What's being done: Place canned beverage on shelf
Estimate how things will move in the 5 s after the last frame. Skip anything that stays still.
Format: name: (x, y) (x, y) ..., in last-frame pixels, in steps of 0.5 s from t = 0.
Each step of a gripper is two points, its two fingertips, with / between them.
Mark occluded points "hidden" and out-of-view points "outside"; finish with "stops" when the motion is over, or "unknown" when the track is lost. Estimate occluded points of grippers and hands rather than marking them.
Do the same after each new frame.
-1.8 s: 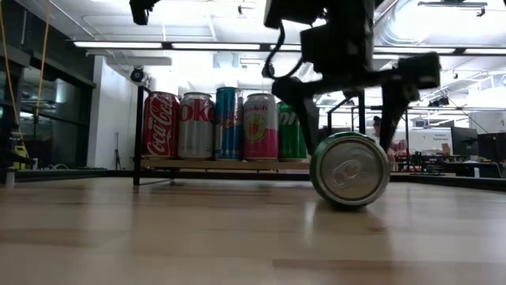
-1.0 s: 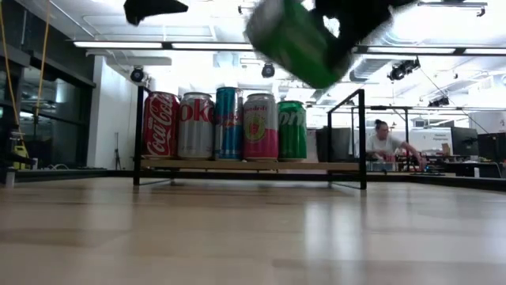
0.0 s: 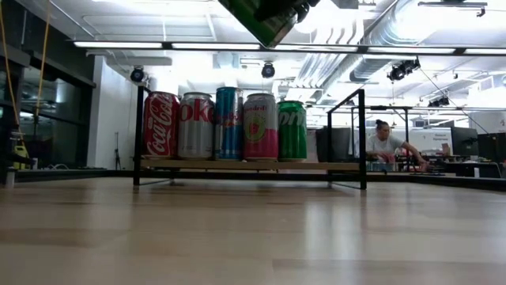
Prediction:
green Sprite can: (259, 6) (256, 1) (183, 29) (100, 127) (138, 139) (147, 138) (148, 137) (148, 137) (149, 137) (198, 130) (237, 131)
robot's left gripper: outside outside (182, 9)/outside (112, 94)/(106, 88) (149, 107)/(152, 101) (158, 97)/(154, 85) (176, 49)/(135, 43) (186, 72)/(141, 71) (184, 92)/(137, 90) (205, 96)/(192, 94) (239, 94)/(244, 89)
robot's right gripper: (257, 24)/(258, 35) (256, 14)/(256, 30) (284, 11)/(282, 29) (290, 20)/(290, 35) (289, 20)/(290, 35) (289, 20)/(289, 35) (290, 19)/(289, 35) (288, 18)/(290, 36) (288, 18)/(290, 36) (296, 22)/(296, 38) (337, 28)/(338, 43)

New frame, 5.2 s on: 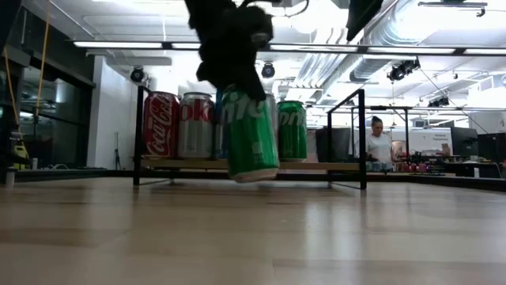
green Sprite can: (250, 134) (278, 145) (279, 145) (279, 146) (279, 146) (279, 146) (279, 146) (309, 135) (305, 111) (299, 121) (297, 127)
robot's left gripper: (240, 100)/(247, 95) (270, 104)/(277, 102) (272, 104)/(282, 101) (268, 68)/(278, 57) outside outside outside outside outside stops
robot's right gripper: (345, 31)/(346, 42) (356, 20)/(361, 30) (356, 19)/(361, 28) (355, 10)/(361, 28) (316, 12)/(346, 37) (261, 93)/(305, 108) (255, 115)/(303, 129) (282, 114)/(313, 120) (293, 77)/(318, 84) (284, 104)/(307, 107) (282, 110)/(305, 114)

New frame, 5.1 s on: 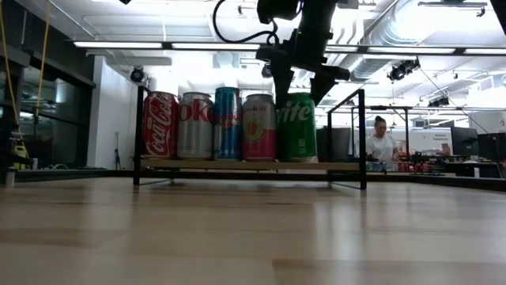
robot's left gripper: outside outside outside outside outside outside (142, 3)/(142, 3) (144, 19)/(144, 19) (145, 25)/(145, 25) (146, 29)/(145, 29) (132, 70)/(132, 70)
robot's right gripper: (281, 110)/(306, 114) (279, 109)/(311, 114) (288, 81)/(318, 91) (329, 7)/(335, 17) outside outside outside outside (358, 18)/(358, 18) (374, 86)/(374, 86) (398, 128)/(398, 128)

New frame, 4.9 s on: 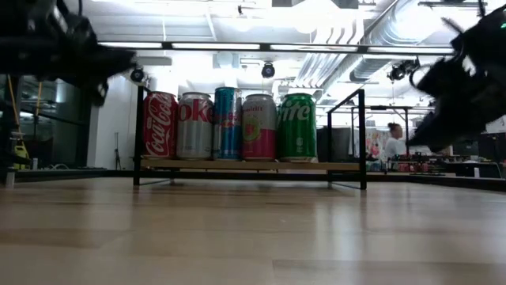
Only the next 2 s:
robot's left gripper: (138, 50)/(138, 50) (128, 58)/(128, 57) stops
robot's right gripper: (405, 149)/(405, 149) (395, 50)/(395, 50) (393, 65)/(393, 65) (394, 75)/(394, 75) (394, 75)/(394, 75)

